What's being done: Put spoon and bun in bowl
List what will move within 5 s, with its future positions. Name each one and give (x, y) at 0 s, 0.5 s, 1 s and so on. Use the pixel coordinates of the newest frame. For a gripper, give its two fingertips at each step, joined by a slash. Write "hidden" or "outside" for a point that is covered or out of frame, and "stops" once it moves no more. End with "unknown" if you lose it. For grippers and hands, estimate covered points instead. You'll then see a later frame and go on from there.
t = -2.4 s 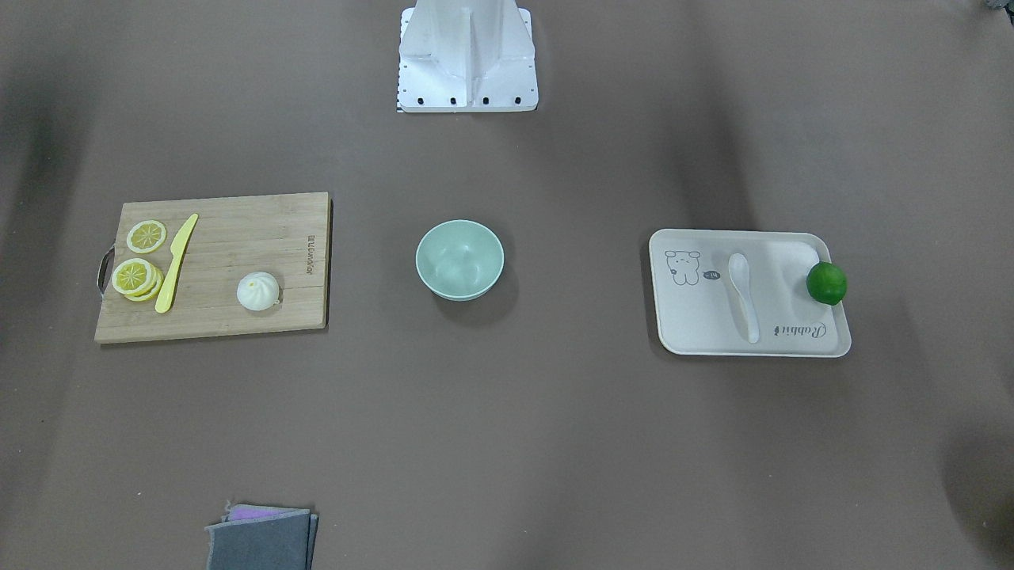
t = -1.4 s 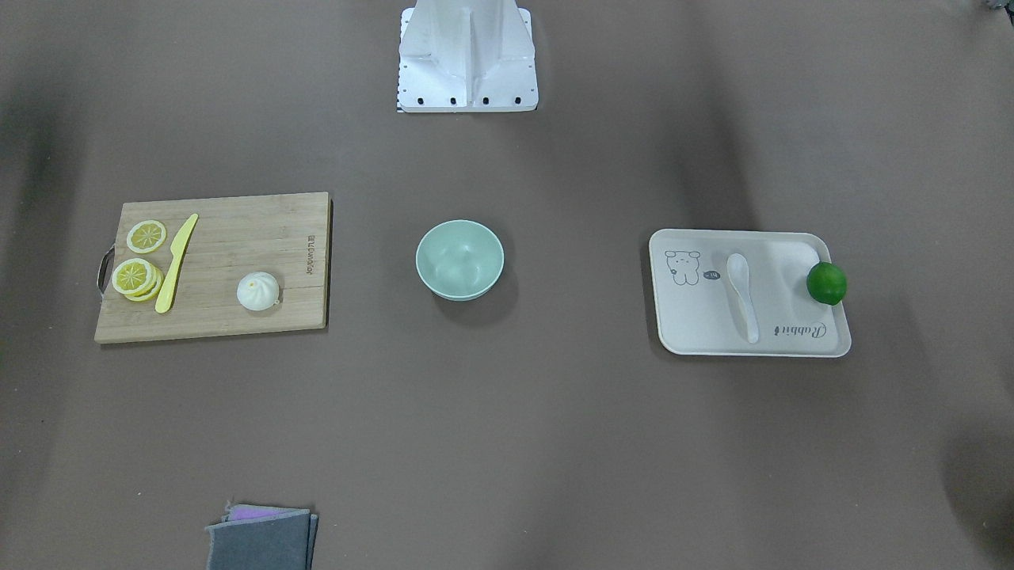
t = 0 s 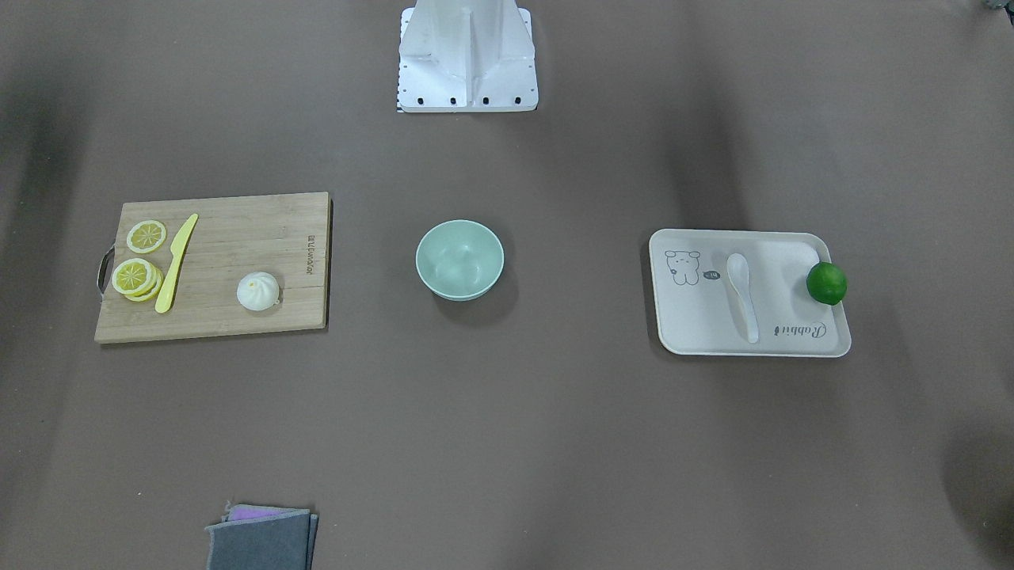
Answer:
white spoon: (743, 295) (743, 295) (743, 295) (743, 295) (742, 295) (741, 295) (740, 296) (668, 289) (584, 281) (499, 273) (475, 274)
robot's left gripper: outside outside (985, 222)/(932, 219) (838, 277)/(786, 277) (788, 303)/(741, 303) (765, 310)/(736, 309) (746, 306)/(736, 306) (677, 294)/(668, 293) (559, 270)/(549, 269) (493, 270)/(483, 269) (476, 276)/(466, 275)
robot's right gripper: outside outside outside (98, 220)/(32, 235) (177, 226)/(116, 240) (191, 225)/(131, 239) (195, 225)/(135, 239) (211, 240)/(150, 255) (236, 256)/(178, 270) (261, 265)/(205, 280) (277, 277)/(224, 293)

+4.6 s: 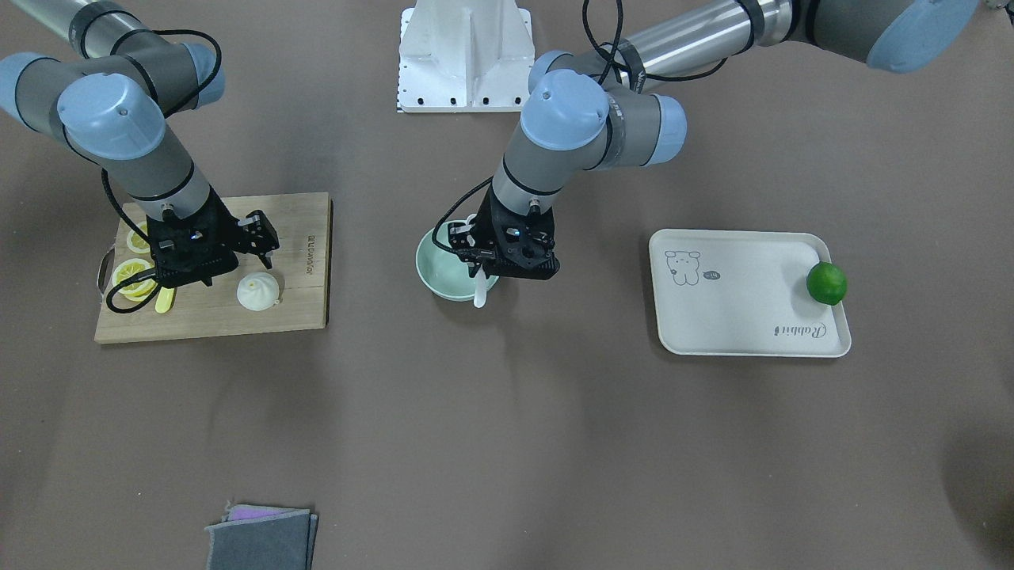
white steamed bun: (258, 291) (260, 291) (262, 291) (300, 286) (374, 275) (426, 250) (442, 246) (442, 252) stops
robot's left gripper: (486, 274)/(476, 273) (475, 276)/(464, 275) (491, 276)/(443, 272) (544, 268)/(488, 262) (718, 257)/(664, 243) (808, 253)/(754, 235) (816, 252)/(761, 235) (831, 250)/(777, 234) (915, 245)/(857, 226) (994, 213)/(934, 195) outside/(976, 181)
robot's right gripper: (266, 267)/(211, 282) (278, 279)/(226, 295) (273, 285)/(243, 294) (288, 287)/(279, 290) (391, 266)/(384, 268) (449, 241)/(440, 244) (470, 221)/(418, 236) (413, 222)/(357, 237) (222, 252)/(158, 268) (27, 254)/outside outside

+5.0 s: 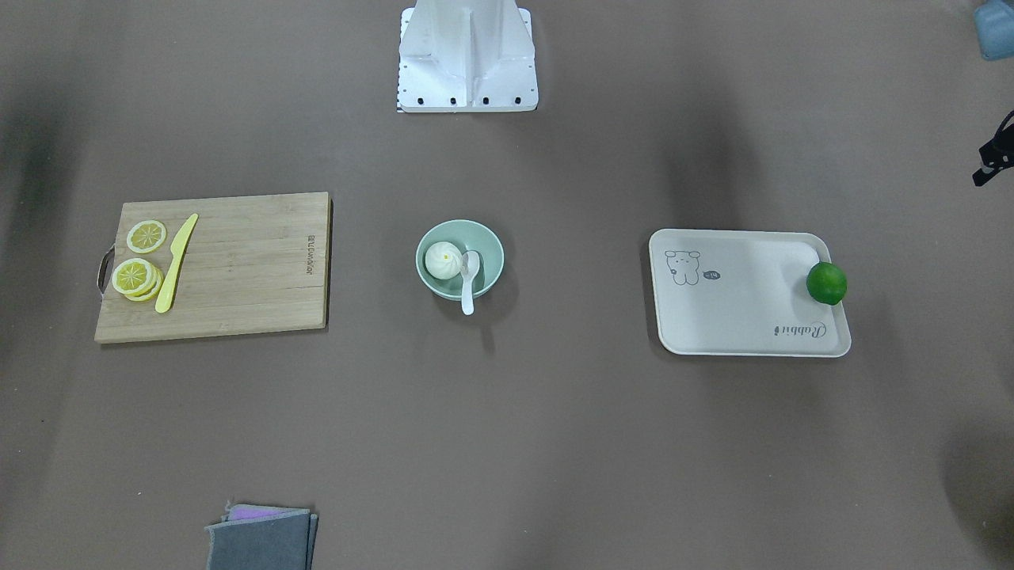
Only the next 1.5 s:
robot's left gripper: outside/(978, 181) outside/(997, 177) stops

